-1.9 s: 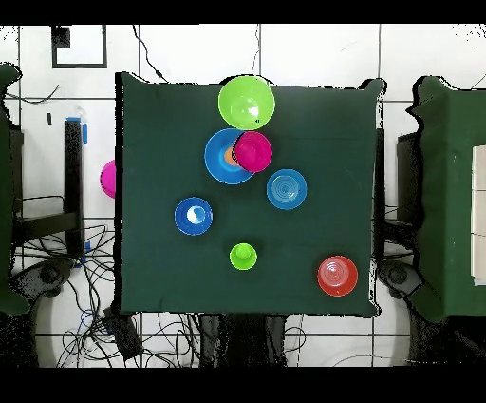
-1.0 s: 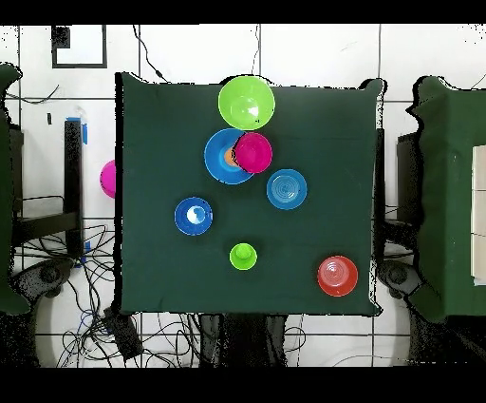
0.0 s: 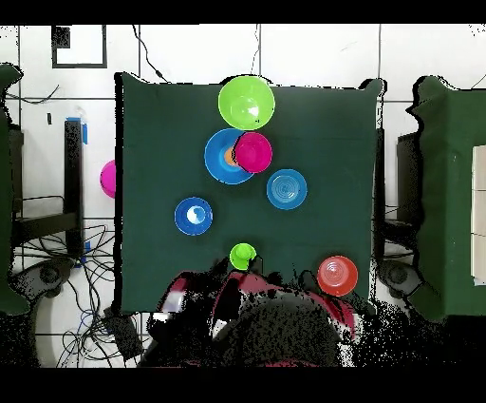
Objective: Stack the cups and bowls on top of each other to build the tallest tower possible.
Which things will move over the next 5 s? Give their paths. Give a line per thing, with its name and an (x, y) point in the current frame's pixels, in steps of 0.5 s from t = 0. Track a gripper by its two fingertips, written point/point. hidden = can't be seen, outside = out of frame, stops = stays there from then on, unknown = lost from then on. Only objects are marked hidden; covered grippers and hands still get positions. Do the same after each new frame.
gripper: (262, 260)/(299, 271) (279, 214)/(311, 224) (284, 195)/(313, 205) (282, 182)/(307, 191) (286, 169)/(309, 178) (285, 167)/(307, 175) (288, 171)/(308, 180) (292, 177)/(310, 185) (292, 174)/(309, 183) (293, 178)/(308, 187) (290, 180)/(304, 189)

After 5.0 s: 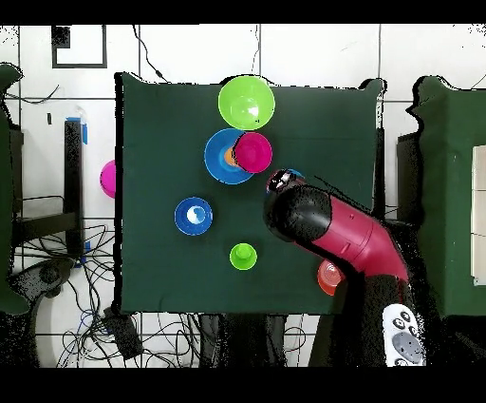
small pink bowl: (253, 153) (253, 153) (253, 153) (253, 153) (253, 153) (253, 154) (253, 156) (249, 146) (244, 141) (232, 135) (217, 133)
large blue bowl: (232, 156) (232, 156) (232, 156) (232, 156) (232, 156) (232, 156) (232, 156) (230, 155) (229, 154) (227, 155) (217, 156)
orange cup: (238, 156) (238, 156) (238, 156) (238, 156) (238, 156) (238, 156) (238, 156) (236, 157) (235, 157) (228, 155) (211, 153)
gripper: (290, 180)/(304, 189) (280, 177)/(292, 188) (269, 172)/(280, 183) (257, 170)/(268, 181) (252, 167)/(262, 177) (246, 164)/(257, 174) (245, 163)/(254, 173) (256, 158)/(257, 159) (254, 153)/(254, 153) (244, 146)/(244, 146) (228, 144)/(228, 144)

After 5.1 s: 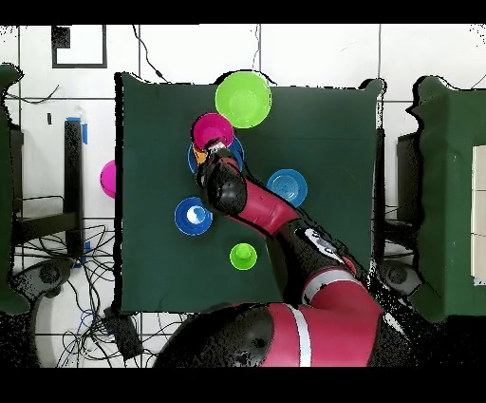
small pink bowl: (213, 132) (213, 144) (219, 160) (230, 168) (239, 169) (253, 175) (287, 178) (307, 183) (296, 188) (284, 191) (284, 191)
orange cup: (208, 153) (210, 154) (214, 153) (216, 152) (214, 154) (216, 159) stops
gripper: (223, 144)/(223, 144) (220, 154)/(220, 154) (231, 178)/(231, 178) (246, 181)/(246, 181) (247, 183)/(247, 183) (262, 187)/(262, 187) (298, 192)/(298, 192) (317, 196)/(317, 196) (309, 194)/(316, 207) (304, 194)/(311, 207) (298, 191)/(305, 203)

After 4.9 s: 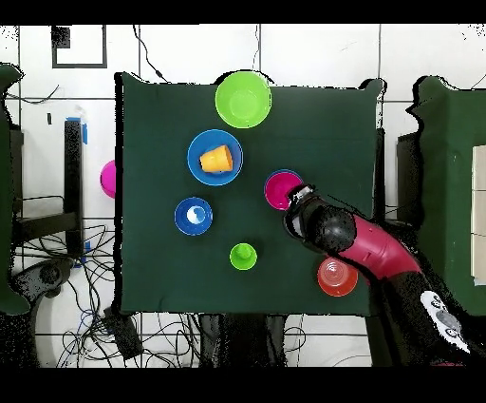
large blue bowl: (215, 157) (215, 157) (215, 157) (213, 156) (204, 148) (199, 143) (197, 137) (201, 137) (210, 147) stops
orange cup: (216, 159) (216, 157) (216, 156) (214, 156) (206, 150) (200, 141) (199, 141) (203, 135) (211, 148) stops
gripper: (298, 191)/(305, 204) (271, 177)/(279, 189) (251, 169)/(258, 180) (230, 163)/(238, 175) (213, 157)/(221, 168) (203, 156)/(211, 168) (213, 158)/(213, 158) (219, 153)/(219, 153) (237, 152)/(237, 152) (274, 164)/(274, 164) (281, 169)/(281, 169)

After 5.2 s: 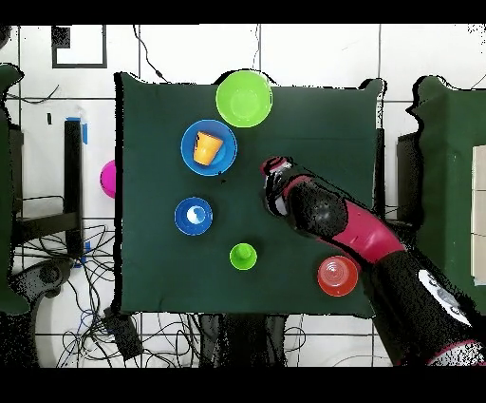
gripper: (272, 166)/(272, 166) (253, 143)/(260, 155) (259, 132)/(267, 144) (262, 101)/(269, 114) (232, 83)/(239, 97) (220, 83)/(227, 97) (217, 87)/(225, 101) (215, 93)/(222, 106) (211, 102)/(218, 115) (204, 112)/(210, 124) (203, 113)/(209, 126)

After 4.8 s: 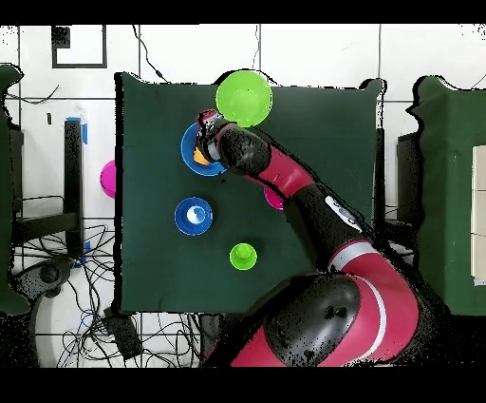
large blue bowl: (209, 147) (209, 147) (209, 147) (209, 147) (209, 147) (209, 147) (209, 147) (209, 147) (199, 147) (188, 148) (181, 151)
orange cup: (207, 148) (207, 148) hidden hidden hidden (207, 148) (207, 148) (207, 148) (199, 149) (187, 150) (179, 152)
gripper: (202, 114)/(209, 126) (201, 115)/(208, 128) (199, 118)/(207, 131) (201, 120)/(208, 133) (206, 129)/(211, 143) (224, 131)/(224, 146) (254, 132)/(251, 146) (253, 130)/(250, 144) (235, 123)/(232, 137) (215, 115)/(213, 130) (195, 116)/(194, 132)

